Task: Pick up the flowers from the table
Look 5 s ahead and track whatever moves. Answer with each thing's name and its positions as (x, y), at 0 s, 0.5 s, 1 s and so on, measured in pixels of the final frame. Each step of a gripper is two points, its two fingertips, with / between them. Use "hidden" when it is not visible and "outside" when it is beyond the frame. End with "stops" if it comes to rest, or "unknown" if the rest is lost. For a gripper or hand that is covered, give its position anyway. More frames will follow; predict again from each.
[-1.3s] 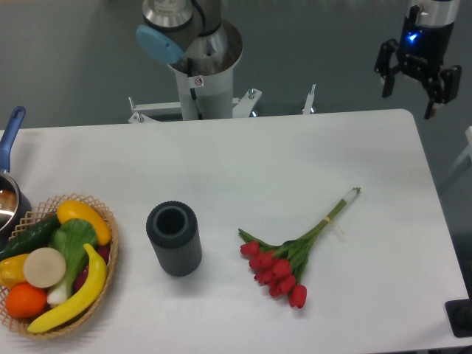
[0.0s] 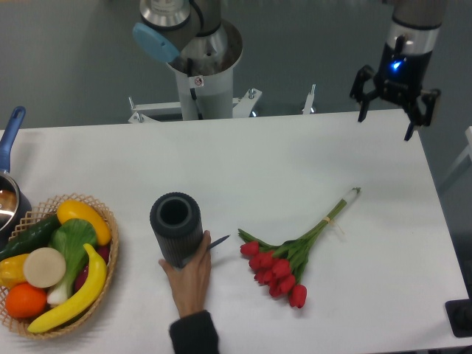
bunch of red tulips: (294, 251) (294, 251) (294, 251) (294, 251) (294, 251) (294, 251) (294, 251) (294, 250) (300, 251) (324, 251) (353, 250)
black two-finger gripper: (361, 121)/(407, 139) (338, 151)/(381, 172) (315, 182)/(355, 205) (297, 208)/(333, 233) (295, 218)/(327, 241) (293, 227)/(321, 250) (298, 234)/(314, 247) (302, 235)/(312, 244) (309, 234)/(318, 242) (334, 226)/(345, 233) (363, 216)/(378, 220)

